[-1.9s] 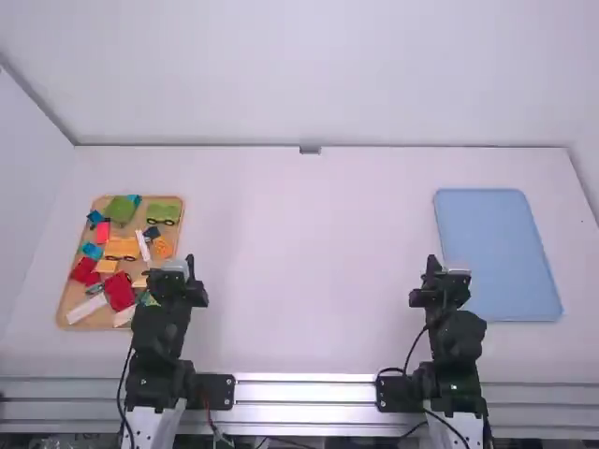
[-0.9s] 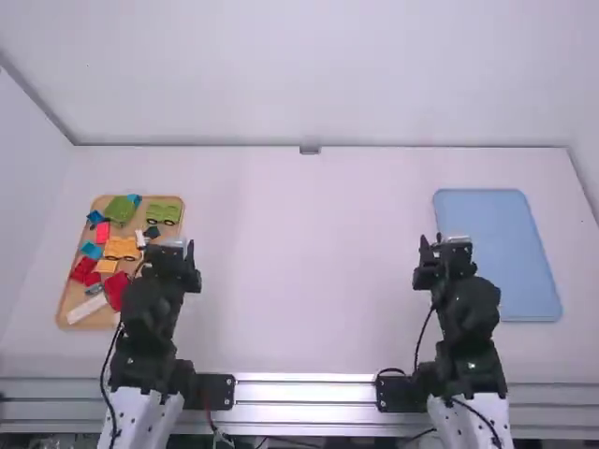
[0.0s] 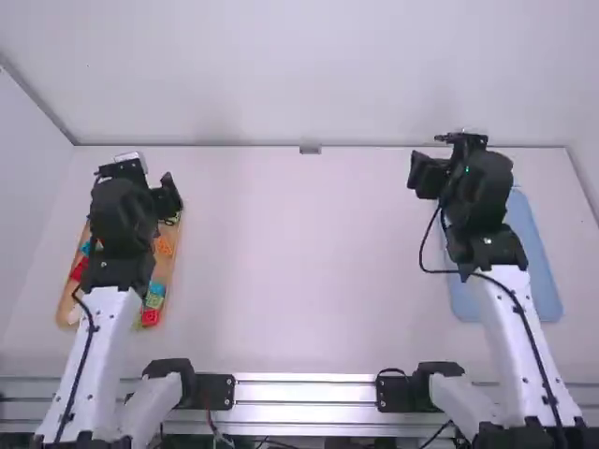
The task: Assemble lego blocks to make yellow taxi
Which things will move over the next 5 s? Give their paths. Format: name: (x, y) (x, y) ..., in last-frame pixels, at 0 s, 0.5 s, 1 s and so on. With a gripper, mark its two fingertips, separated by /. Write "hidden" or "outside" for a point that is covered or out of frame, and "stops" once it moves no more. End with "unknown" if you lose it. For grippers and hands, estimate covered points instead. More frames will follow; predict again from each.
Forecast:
yellow wheeled car base: hidden (122, 248) (122, 248) (122, 248) (122, 248) (121, 246) (118, 234) (116, 223) (152, 209) (245, 192) (288, 243)
robot's left gripper: (131, 183)/(168, 176) (111, 170)/(153, 156) (95, 216)/(127, 192) (103, 230)/(127, 200) (113, 253)/(132, 222) (122, 260)/(136, 233) (125, 260)/(137, 237) (123, 259)/(134, 240) (138, 212)/(157, 198) (234, 193)/(257, 195) (283, 238)/(296, 256)
robot's right gripper: (414, 154)/(450, 156) (390, 130)/(432, 132) (376, 130)/(420, 127) (381, 127)/(425, 124) (383, 125)/(428, 123) (382, 125)/(426, 122) (381, 125)/(425, 122) (381, 126)/(425, 122) (381, 127)/(425, 124) (382, 133)/(425, 130) (392, 137)/(435, 136)

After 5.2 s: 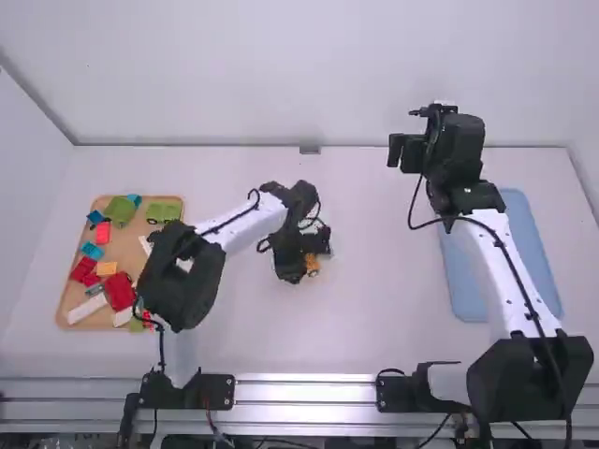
robot's left gripper: (293, 261)/(295, 281) (303, 263)/(298, 284) (302, 257)/(296, 291) (294, 227)/(299, 261) (201, 194)/(237, 196) (133, 226)/(165, 202) (91, 267)/(108, 232) (74, 279)/(84, 243) (91, 269)/(103, 237) (104, 273)/(112, 251) (106, 279)/(112, 259)

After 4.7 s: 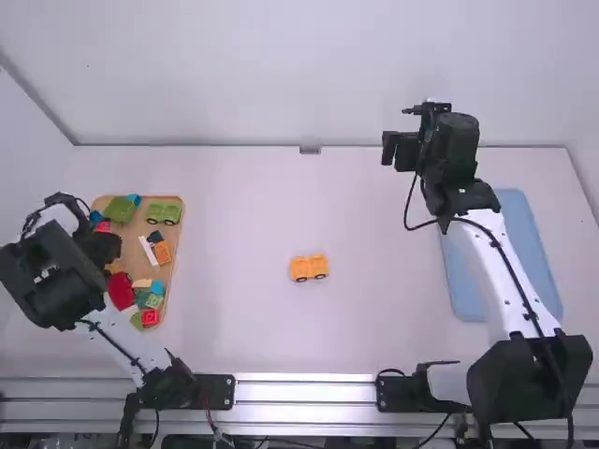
yellow lego brick: (107, 268) hidden hidden hidden hidden (188, 186) (250, 180) (283, 184) (292, 187) stops
robot's left gripper: (108, 279)/(117, 258) (105, 278)/(111, 261) (109, 277)/(114, 259) (113, 277)/(116, 267) (104, 251)/(108, 241) (161, 197)/(169, 191) (259, 179)/(265, 182) (292, 188)/(294, 194) (295, 192)/(297, 199) (296, 192)/(298, 200) (293, 180)/(300, 206)
robot's right gripper: (385, 134)/(428, 132) (384, 134)/(427, 132) (383, 134)/(426, 132) (383, 134)/(426, 132) (377, 132)/(420, 129) (349, 131)/(388, 122) (308, 166)/(320, 144) (292, 195)/(291, 167) (291, 195)/(288, 178) (291, 191)/(289, 182) (288, 190)/(287, 182)

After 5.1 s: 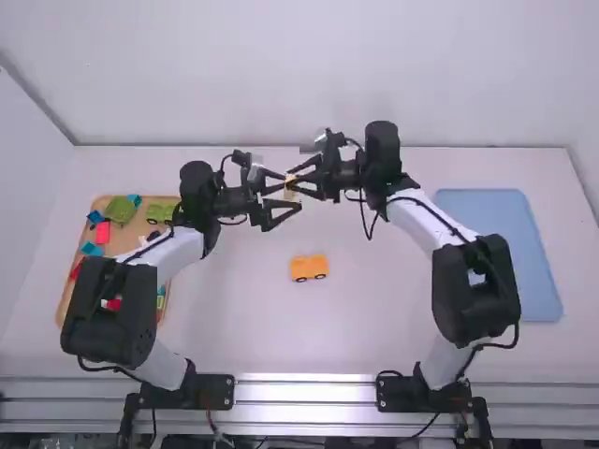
yellow lego brick: (291, 186) (331, 174) hidden hidden hidden (358, 263) stops
robot's left gripper: (293, 180)/(300, 206) (281, 187)/(298, 204) (270, 184)/(293, 196) (269, 189)/(292, 201) (269, 190)/(292, 202) (263, 193)/(289, 201) (281, 225)/(291, 254) (290, 225)/(293, 262) stops
robot's right gripper: (289, 183)/(289, 175) (326, 166)/(334, 163) (351, 226)/(361, 221) (345, 264)/(347, 254) (349, 277)/(348, 253) (339, 265)/(344, 231) (356, 247)/(369, 214) (346, 265)/(357, 232) (348, 270)/(364, 240) (351, 269)/(360, 253) (353, 269)/(357, 262)

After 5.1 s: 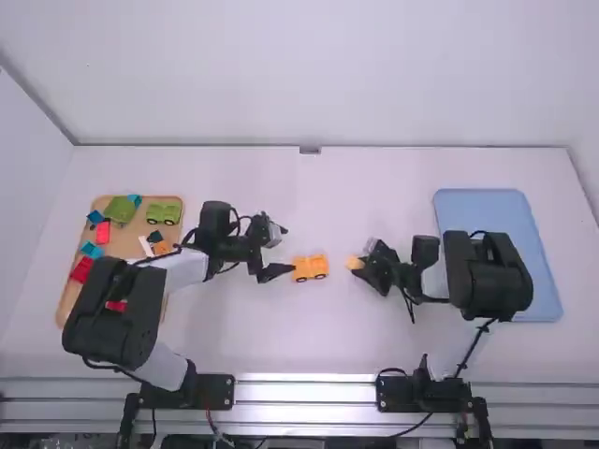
yellow lego brick: (356, 264) (352, 254) (339, 256) (333, 259) (324, 265) (321, 267) stops
robot's left gripper: (288, 232)/(295, 267) (301, 246)/(308, 279) (301, 251)/(307, 284) (303, 256)/(306, 277) (305, 260)/(306, 282) stops
robot's right gripper: (353, 269)/(357, 261) (349, 260)/(352, 251) (337, 262)/(339, 252) (335, 263)/(336, 253) (323, 271)/(323, 262) (321, 273)/(321, 264) (320, 275)/(320, 259) (323, 264)/(322, 251) (320, 267)/(320, 267) (317, 268)/(317, 268) (315, 269)/(315, 269)

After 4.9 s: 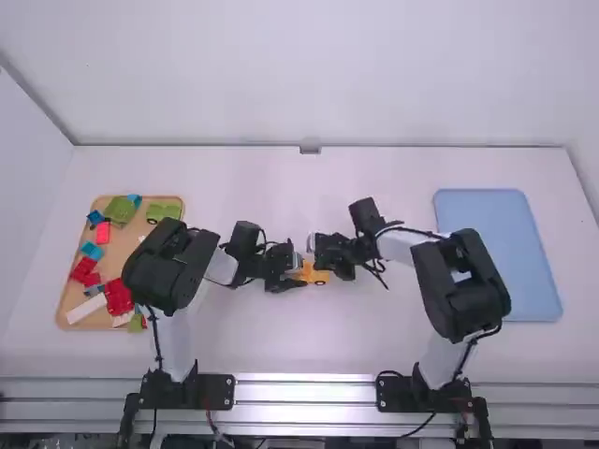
robot's left gripper: (305, 262)/(306, 283) (305, 262)/(306, 283) (305, 263)/(307, 283) (305, 259)/(307, 280) (304, 252)/(307, 286) (286, 241)/(294, 275) (239, 226)/(264, 253) (169, 231)/(213, 229) (114, 251)/(153, 225) (89, 286)/(122, 249) (99, 293)/(125, 257)
robot's right gripper: (315, 269)/(315, 269) (315, 269)/(315, 269) (316, 270)/(316, 270) (326, 243)/(326, 234) (340, 235)/(353, 202) (333, 238)/(346, 205) (330, 224)/(344, 190) (329, 221)/(343, 187) (328, 219)/(344, 185) stops

